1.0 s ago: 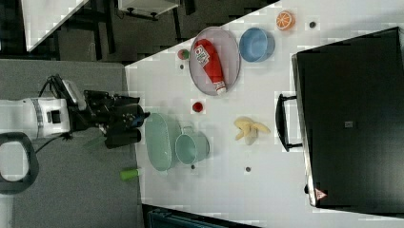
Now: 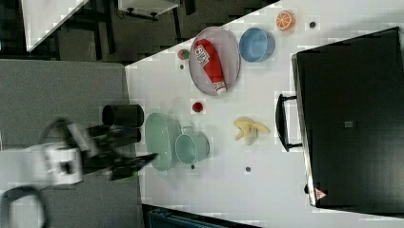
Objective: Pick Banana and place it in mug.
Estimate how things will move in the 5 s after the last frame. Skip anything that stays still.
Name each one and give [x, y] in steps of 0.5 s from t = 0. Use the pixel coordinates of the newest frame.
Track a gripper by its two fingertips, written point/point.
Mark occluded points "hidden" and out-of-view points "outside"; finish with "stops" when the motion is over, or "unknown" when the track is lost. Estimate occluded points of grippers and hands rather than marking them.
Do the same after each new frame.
yellow peeled toy banana: [250, 129] [250, 129] [250, 129] [250, 129] [249, 128] [235, 128] [210, 132] [184, 136] [156, 139] [151, 142] [158, 145]
black robot gripper: [158, 154]/[140, 134] [213, 162]/[196, 144] [240, 157]/[224, 140] [257, 149]/[240, 131] [261, 141]/[250, 130] [244, 140]/[239, 136] [219, 146]/[213, 142] [194, 151]/[188, 147] [165, 154]/[160, 151] [159, 156]/[155, 152] [164, 157]/[159, 153]

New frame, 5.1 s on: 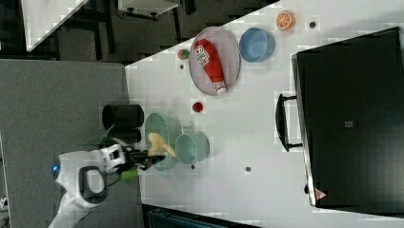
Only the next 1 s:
yellow peeled toy banana: [159, 145] [172, 147] [186, 149]
black robot gripper: [165, 157]/[160, 154] [160, 156]/[151, 147] [154, 154]/[142, 141]

